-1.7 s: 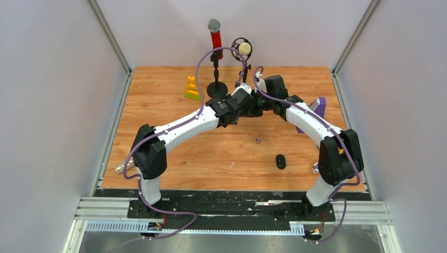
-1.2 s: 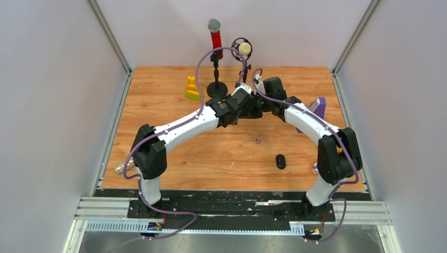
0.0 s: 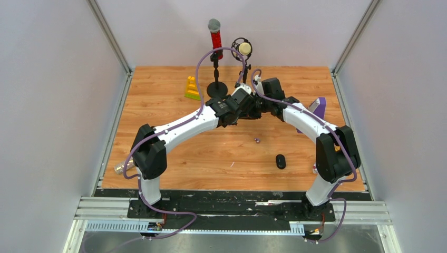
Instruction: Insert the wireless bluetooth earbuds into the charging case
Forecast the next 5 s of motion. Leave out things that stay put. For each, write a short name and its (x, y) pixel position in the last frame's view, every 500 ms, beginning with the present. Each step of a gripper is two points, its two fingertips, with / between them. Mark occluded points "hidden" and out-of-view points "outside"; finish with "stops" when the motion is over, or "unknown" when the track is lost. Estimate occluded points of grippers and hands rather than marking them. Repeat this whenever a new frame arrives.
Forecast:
robot's left gripper: (226, 115)/(230, 117) (226, 115)/(230, 116) (226, 114)/(230, 116) (226, 114)/(230, 116) (226, 114)/(230, 115) (223, 113)/(227, 115) (209, 112)/(213, 115) (203, 124)/(206, 126) stops
robot's right gripper: (235, 117)/(236, 117) (234, 117)/(235, 117) (233, 117)/(235, 118) (232, 117)/(235, 118) (233, 116)/(235, 117) (250, 113)/(259, 111) (252, 130)/(260, 125) (258, 137)/(265, 133) (263, 137)/(269, 134) (262, 137)/(268, 135) (257, 140)/(263, 137)

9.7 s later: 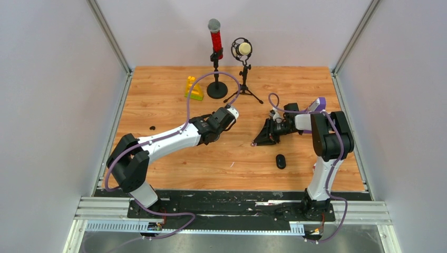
purple earbud: (253, 144) (252, 143) (252, 143) (251, 143) (252, 138) (252, 119) (250, 110) hidden (226, 122) stops
robot's left gripper: (207, 127)/(209, 130) (207, 127)/(209, 130) (207, 127)/(209, 130) (207, 127)/(210, 130) (206, 127)/(209, 129) (206, 101)/(210, 103) (211, 111)/(215, 112) (218, 116)/(221, 117) stops
robot's right gripper: (254, 141)/(256, 143) (253, 139)/(255, 141) (253, 140)/(254, 141) (253, 141)/(253, 142) (253, 140)/(253, 140) (254, 113)/(254, 113) (241, 108)/(242, 108) (231, 117)/(231, 117) (228, 119)/(228, 119) stops

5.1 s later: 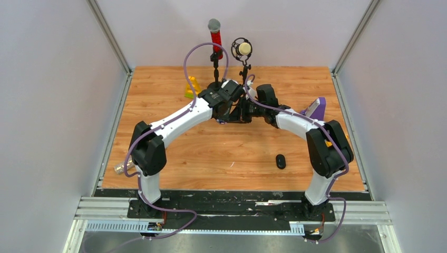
robot's right gripper: (225, 120)/(226, 121) (225, 120)/(226, 120) (225, 120)/(226, 120) (225, 120)/(225, 120) (225, 120)/(226, 121) (223, 120)/(225, 121) (223, 120)/(225, 121) (223, 120)/(224, 121) (222, 123)/(223, 124) (223, 122)/(224, 122) (240, 116)/(244, 115)

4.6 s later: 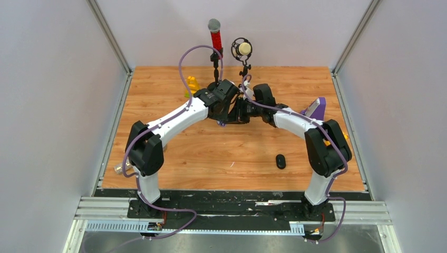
lavender charging case: (221, 121) (224, 125) (232, 131) (239, 140) (242, 148) stops
purple earbud: (223, 124) (227, 127) (235, 132) (243, 140) (245, 148) stops
purple earbud: hidden (225, 131) (231, 135) (238, 144) (240, 152) stops
robot's left gripper: (218, 118)/(222, 119) (218, 122)/(222, 123) (229, 128)/(232, 131) (238, 137)/(240, 140) (240, 143)/(241, 146) stops
robot's right gripper: (223, 121)/(224, 122) (245, 118)/(252, 115) (251, 145)/(255, 131) (252, 152)/(251, 134) (250, 154)/(246, 137) (249, 156)/(243, 138) (247, 154)/(243, 141) (245, 155)/(241, 144) (244, 152)/(242, 147) stops

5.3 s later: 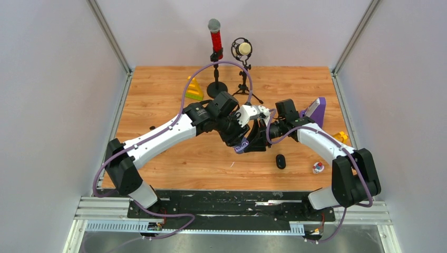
lavender charging case: (240, 145) (240, 145) (240, 144) (240, 143) (241, 143) (240, 144) (240, 146) (246, 134) (250, 125) (251, 119) (253, 115)
robot's left gripper: (237, 138)/(241, 145) (236, 135)/(241, 145) (230, 127)/(236, 137) (220, 121)/(227, 129) (223, 125)/(230, 133) (232, 133)/(238, 142) (231, 135)/(237, 144) (216, 116)/(228, 130) (186, 102)/(203, 113) (170, 113)/(187, 123) (165, 117)/(183, 127)
robot's right gripper: (243, 150)/(242, 146) (243, 150)/(242, 146) (243, 149)/(242, 145) (244, 149)/(242, 144) (244, 149)/(243, 144) (244, 149)/(242, 144) (242, 149)/(241, 144) (246, 140)/(246, 136) (251, 126)/(253, 126) (252, 119)/(255, 120) (252, 116)/(256, 118)

